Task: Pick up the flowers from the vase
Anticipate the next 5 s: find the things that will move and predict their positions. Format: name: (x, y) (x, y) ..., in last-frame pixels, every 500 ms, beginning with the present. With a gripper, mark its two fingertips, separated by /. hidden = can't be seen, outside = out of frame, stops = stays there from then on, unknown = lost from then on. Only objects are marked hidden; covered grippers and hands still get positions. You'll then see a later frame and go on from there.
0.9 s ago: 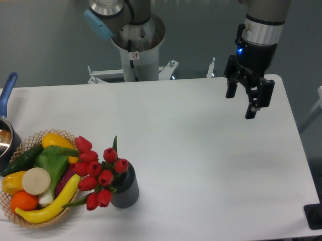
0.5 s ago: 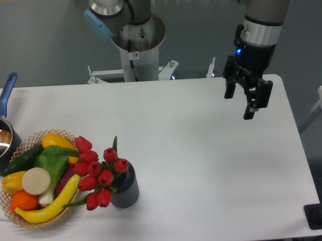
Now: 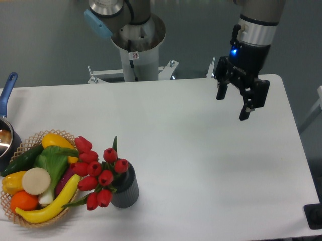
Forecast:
gripper: (243, 118)/(222, 99) (231, 123)/(203, 105) (208, 129)/(179, 111) (189, 139)/(162, 122) (159, 155)/(136, 134) (144, 163)/(123, 139) (134, 174)/(114, 150) (127, 183)/(108, 158) (120, 184)/(103, 160) (114, 180)/(105, 167) (112, 179)/(106, 169)

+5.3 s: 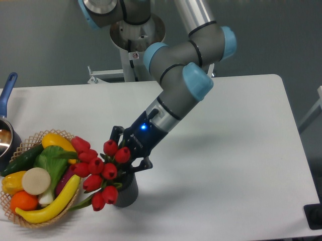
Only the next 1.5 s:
bouquet of red tulips: (101, 171) (110, 163) (128, 146) (146, 129)
gripper: (112, 177)/(105, 167) (119, 173)/(110, 162) (120, 159)/(110, 148) (142, 144)/(130, 133)

